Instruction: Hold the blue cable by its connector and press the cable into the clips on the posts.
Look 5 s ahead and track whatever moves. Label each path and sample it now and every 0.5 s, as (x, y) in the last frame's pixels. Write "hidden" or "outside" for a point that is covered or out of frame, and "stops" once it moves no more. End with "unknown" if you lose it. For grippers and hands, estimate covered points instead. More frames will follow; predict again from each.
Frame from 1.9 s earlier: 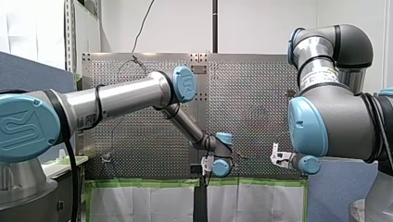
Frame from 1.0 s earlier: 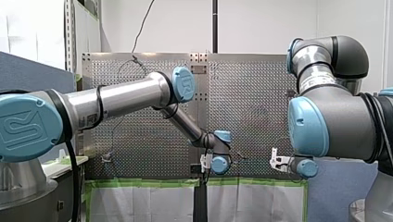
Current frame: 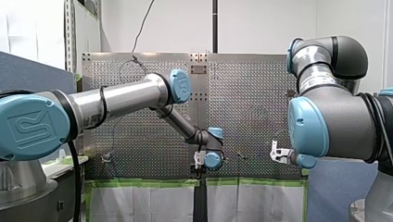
robot's left gripper: (221, 156) (219, 158) (218, 157) (221, 153) (224, 157) (227, 157) (235, 161) (240, 162) (244, 157) stops
robot's right gripper: (282, 154) (282, 150) (281, 149) (280, 155) (278, 156) (277, 156) stops

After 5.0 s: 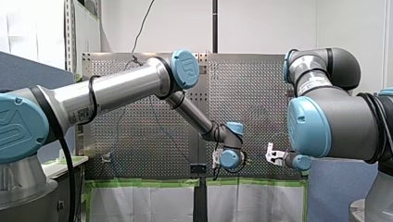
robot's left gripper: (244, 157) (243, 158) (242, 159) (242, 149) (238, 133) (228, 119) (223, 111) (216, 103) (207, 98) (200, 93) (194, 102)

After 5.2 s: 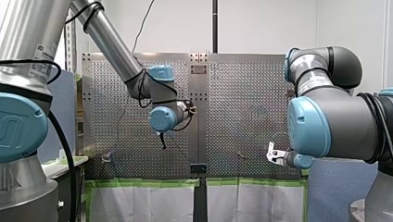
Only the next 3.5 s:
blue cable: (185, 156) (187, 152) (189, 149) stops
robot's left gripper: (191, 107) (182, 123) (170, 138) (167, 142) stops
robot's right gripper: (276, 158) (279, 147) (279, 138) (278, 134) stops

